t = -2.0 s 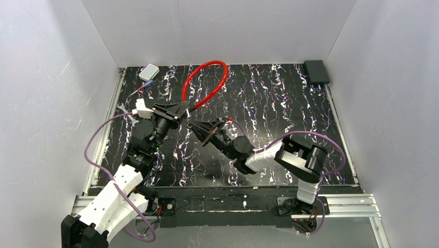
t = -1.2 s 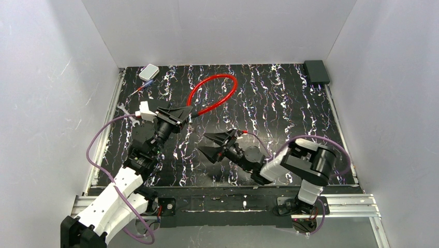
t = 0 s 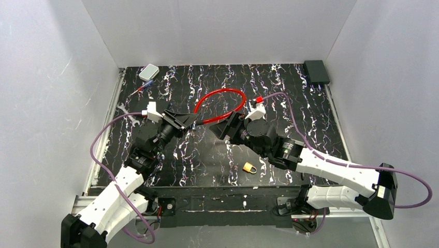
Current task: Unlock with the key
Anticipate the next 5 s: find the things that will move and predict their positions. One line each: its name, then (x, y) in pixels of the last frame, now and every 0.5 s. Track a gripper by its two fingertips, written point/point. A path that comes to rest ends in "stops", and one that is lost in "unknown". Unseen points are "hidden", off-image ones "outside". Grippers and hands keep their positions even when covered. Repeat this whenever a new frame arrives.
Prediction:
red cable lock: (219, 108) (219, 109) (218, 108) (216, 107) (214, 104) (214, 103) (216, 105) (220, 112) (226, 122) (223, 120) (220, 111)
small silver key: (193, 131) (194, 132) (195, 133) (196, 134) (196, 135) (197, 136) (200, 138) (199, 141) (196, 144) (196, 144) (193, 135)
robot's left gripper: (196, 116)/(197, 115) (196, 118)/(197, 117) (197, 119)/(198, 117) (197, 120)/(198, 119) (197, 121)/(198, 119) (198, 121)/(199, 120) (200, 124)/(200, 122) (199, 128)/(200, 127) (201, 136)/(202, 135) (198, 133)/(200, 131) (201, 121)/(204, 119)
robot's right gripper: (211, 126)/(224, 130) (207, 119)/(219, 123) (212, 117)/(219, 119) (213, 114)/(219, 116) (213, 111)/(215, 112) (215, 110)/(217, 111) (219, 111)/(221, 112) (248, 112)/(250, 114) (244, 126)/(246, 127) (238, 121)/(239, 122) (232, 110)/(236, 113)

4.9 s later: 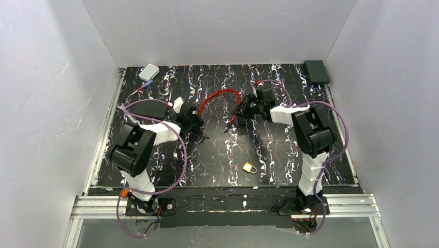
red cable lock: (220, 111) (224, 112) (221, 120) stops
small silver key: (194, 135) (185, 136) (182, 145) (182, 146) hidden hidden hidden hidden hidden hidden hidden
robot's left gripper: (201, 122)/(203, 121) (193, 119)/(208, 111) (158, 124)/(176, 116) (153, 135)/(172, 129) (142, 140)/(163, 134) (133, 145)/(154, 137) (132, 145)/(153, 137) (133, 145)/(154, 137) (133, 145)/(154, 137) (142, 143)/(162, 138) (170, 138)/(185, 139)
robot's right gripper: (232, 111)/(234, 113) (234, 108)/(246, 114) (242, 102)/(257, 107) (224, 119)/(241, 119) (194, 152)/(209, 142) (173, 159)/(185, 148) (171, 157)/(178, 150) (173, 154)/(174, 153) (175, 153)/(175, 153) (183, 150)/(183, 150) (193, 137)/(193, 137)

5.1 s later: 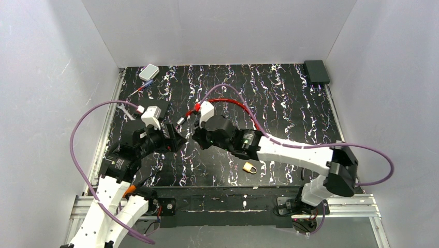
small silver key: hidden (220, 127) (222, 136) (219, 141) (218, 142) (218, 143) (218, 143) (219, 144) (218, 142) (222, 141) (222, 136)
robot's left gripper: (171, 137)/(186, 139) (193, 131)/(200, 135) (208, 128)/(211, 140) (214, 133)/(215, 141) (217, 135)/(217, 142) (219, 138)/(219, 142) (219, 141)/(219, 144) (220, 143)/(220, 143) (221, 139)/(221, 139) (220, 139)/(220, 139) (218, 133)/(218, 133)
robot's right gripper: (194, 136)/(194, 136) (220, 125)/(220, 125) (223, 135)/(223, 135) (221, 139)/(221, 139) (220, 141)/(220, 141) (219, 142)/(219, 142) (219, 143)/(219, 143) (220, 143)/(220, 143) (214, 143)/(222, 137) (222, 136)/(231, 128) (221, 141)/(225, 134)

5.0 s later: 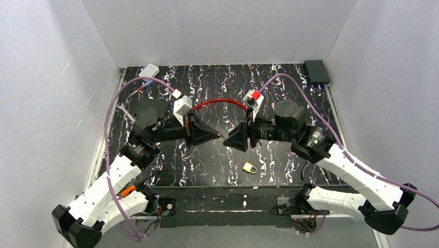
small silver key: (222, 136) (220, 134) (220, 134) (220, 134) (220, 136) (224, 150) stops
robot's left gripper: (219, 135)/(219, 135) (217, 132)/(217, 132) (217, 132)/(217, 132) (217, 131)/(217, 131) (217, 129)/(218, 135) (208, 138)/(211, 153) (215, 145)/(217, 154) (221, 146)/(222, 153) (223, 150)/(223, 154) (223, 151)/(223, 153) (223, 153)/(223, 153)
robot's right gripper: (223, 142)/(229, 134) (219, 141)/(221, 135) (218, 140)/(219, 135) (219, 138)/(219, 136) (219, 138)/(219, 138) (225, 149)/(225, 149) (228, 155)/(228, 155) (226, 159)/(226, 159) stops

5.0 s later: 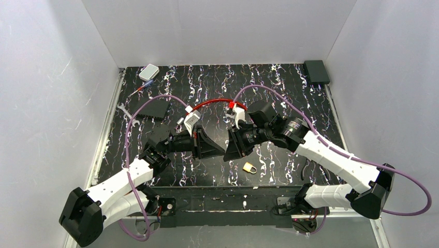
small silver key: (226, 153) (224, 151) (215, 146) (200, 140) hidden hidden hidden hidden hidden hidden hidden
robot's left gripper: (223, 153)/(223, 153) (221, 151)/(221, 151) (217, 147)/(217, 147) (196, 138)/(196, 138) (184, 137)/(184, 137) stops
robot's right gripper: (223, 159)/(226, 157) (230, 143)/(244, 137) (251, 137)/(265, 145) (250, 155)/(267, 168) (241, 159)/(255, 173) (237, 158)/(250, 172) (246, 152)/(260, 164) (241, 155)/(257, 166) (242, 163)/(255, 170) (243, 162)/(254, 169) (244, 163)/(251, 167)

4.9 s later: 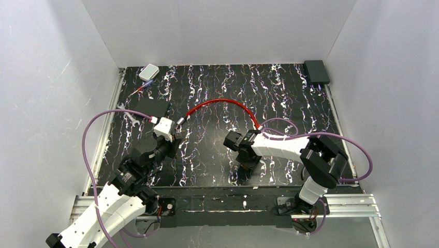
small silver key: hidden hidden (192, 142) (197, 135) (203, 131) (205, 128) (210, 131) (215, 136) (219, 137) (222, 135) (225, 135)
brass padlock: (248, 166) (248, 165) (247, 145) (245, 135) (235, 133) (229, 131) (232, 134) stops
robot's left gripper: (182, 137)/(182, 137) (182, 137)/(182, 137) (189, 139)/(189, 139) (197, 130)/(197, 130) (201, 127)/(201, 127) (201, 128)/(201, 128) (208, 131)/(208, 131) (214, 135)/(214, 135) (216, 135)/(216, 135) (219, 133)/(219, 133) (221, 133)/(221, 133)
robot's right gripper: (244, 163)/(251, 167) (245, 159)/(253, 164) (244, 139)/(250, 146) (241, 127)/(244, 136) (230, 127)/(231, 136) (226, 123)/(227, 132) (229, 130)/(231, 139) stops

